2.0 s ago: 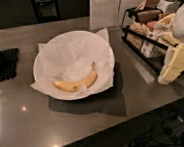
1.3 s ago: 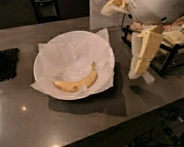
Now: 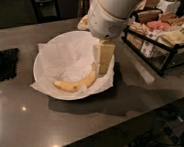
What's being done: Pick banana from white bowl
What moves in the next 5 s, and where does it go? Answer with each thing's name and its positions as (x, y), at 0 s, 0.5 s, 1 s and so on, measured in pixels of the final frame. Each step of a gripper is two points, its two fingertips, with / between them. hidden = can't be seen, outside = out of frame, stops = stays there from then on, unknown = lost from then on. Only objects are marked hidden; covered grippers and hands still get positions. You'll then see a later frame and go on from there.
robot gripper: (100, 76)/(80, 28) (100, 75)/(83, 32) (97, 80)/(80, 41) (97, 80)/(80, 42) (95, 80)/(80, 47) (93, 82)/(79, 53) (92, 88)/(76, 61) (91, 90)/(76, 65) (94, 82)/(80, 57) (96, 74)/(83, 49) (95, 72)/(84, 51)

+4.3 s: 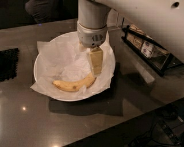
yellow banana: (77, 82) (77, 82) (77, 82) (77, 82) (77, 82) (77, 82) (77, 82) (77, 82) (77, 82) (78, 79) (83, 76)
white paper liner: (75, 67) (75, 67) (75, 67) (75, 67) (75, 67) (75, 67) (75, 67) (75, 67) (75, 68) (76, 68) (81, 66)
robot gripper: (96, 76)/(82, 50) (95, 72)/(84, 50) (92, 76)/(80, 54) (88, 80)/(77, 58) (88, 84)/(78, 64) (88, 88)/(79, 70) (88, 89)/(80, 73) (86, 88)/(80, 76) (86, 88)/(80, 78) (86, 86)/(82, 76) (91, 84)/(87, 73)

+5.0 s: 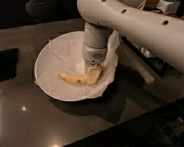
yellow banana: (83, 76) (82, 71) (81, 67) (76, 74) (74, 78) (73, 80) (73, 81) (75, 80) (78, 79) stops
white paper liner: (81, 66) (80, 64) (80, 61) (76, 65) (75, 67) (75, 68) (74, 68) (75, 68) (77, 66) stops
robot gripper: (91, 84)/(87, 73) (90, 80)/(86, 69) (90, 75)/(86, 65) (84, 82)/(81, 71) (82, 86)/(78, 75) (82, 88)/(78, 78) (81, 89)/(77, 78) (84, 89)/(78, 75) (90, 90)/(79, 66) (87, 86)/(81, 73) (86, 85)/(81, 76)

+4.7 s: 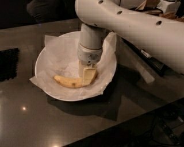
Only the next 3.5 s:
yellow banana: (78, 79) (78, 79) (78, 79) (82, 75) (83, 68) (82, 59) (82, 52) (79, 49)
robot gripper: (86, 85)/(81, 76) (86, 85)/(82, 76) (86, 85)/(82, 76) (89, 79)/(85, 71) (90, 71)/(85, 62) (89, 63)/(85, 53) (90, 56)/(85, 45) (88, 54)/(83, 41)

